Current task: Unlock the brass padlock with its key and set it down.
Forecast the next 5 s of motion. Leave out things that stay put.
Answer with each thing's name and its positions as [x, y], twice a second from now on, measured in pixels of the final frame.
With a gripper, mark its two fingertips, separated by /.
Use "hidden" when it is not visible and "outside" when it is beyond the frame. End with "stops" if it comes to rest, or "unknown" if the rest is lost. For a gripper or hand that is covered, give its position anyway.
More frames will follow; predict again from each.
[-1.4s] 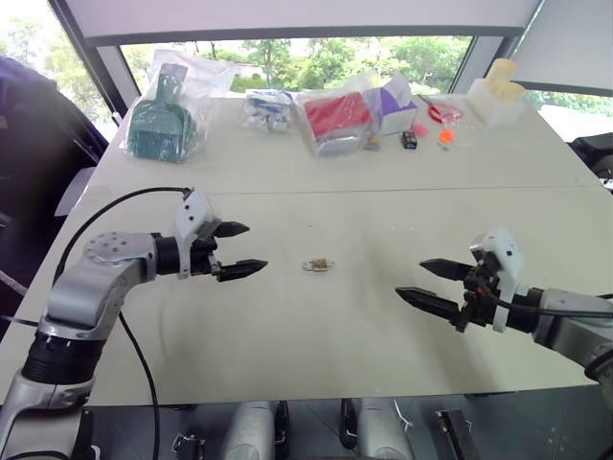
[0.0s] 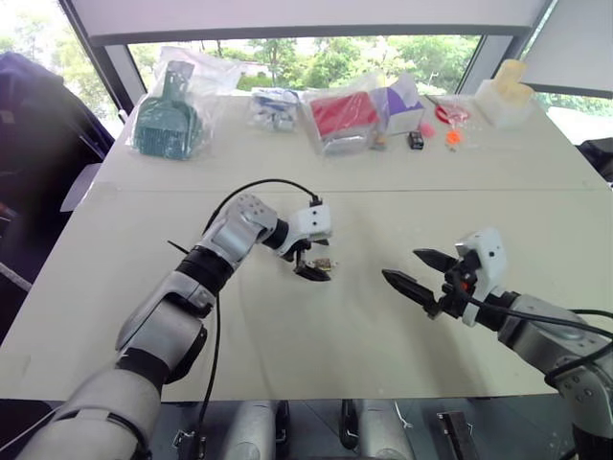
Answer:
brass padlock: [319, 264] [330, 239] [343, 208] [356, 185] [358, 180] [358, 175] [372, 178] [389, 183] stops
small silver key: [334, 264] [345, 239] [357, 208] [370, 182] [373, 178] [373, 171] [389, 175] [410, 182] stops
left gripper: [329, 243]/[331, 279] [336, 226]/[339, 252] [346, 203]/[351, 217] [361, 177]/[364, 193] [366, 171]/[369, 188] [365, 164]/[365, 181] [380, 167]/[379, 186] [399, 173]/[397, 195] [400, 173]/[397, 197] [377, 147]/[384, 195] [366, 146]/[377, 196]
right gripper: [412, 251]/[381, 271] [407, 233]/[377, 243] [397, 214]/[370, 211] [375, 177]/[370, 180] [375, 172]/[371, 175] [375, 166]/[371, 172] [380, 174]/[375, 177] [388, 186]/[381, 185] [392, 187]/[387, 184] stops

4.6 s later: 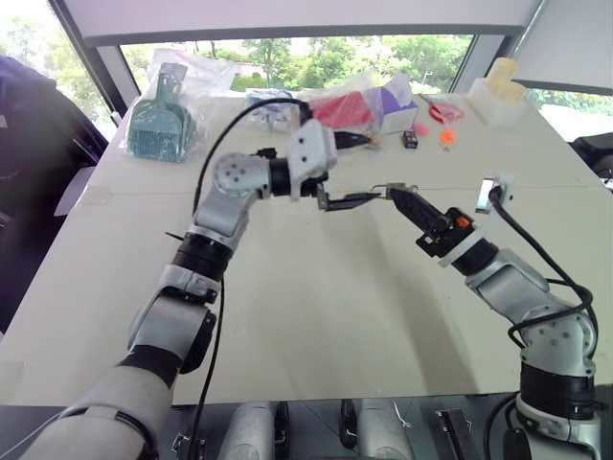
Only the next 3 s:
brass padlock: [392, 191] [389, 186] [383, 187] [378, 188] [372, 197] [361, 221] [352, 241]
small silver key: [411, 190] [410, 184] [405, 186] [400, 189] [398, 190] hidden hidden
left gripper: [372, 140]/[381, 195] [364, 147]/[376, 196] [367, 142]/[376, 190] [363, 136]/[373, 186] [348, 149]/[360, 197] [317, 190]/[332, 231] [293, 222]/[310, 258]
right gripper: [395, 192]/[390, 189] [394, 187]/[389, 183] [388, 189]/[383, 186] [383, 191]/[377, 188] [376, 201]/[370, 199] [363, 223]/[357, 224] [352, 241]/[347, 243]

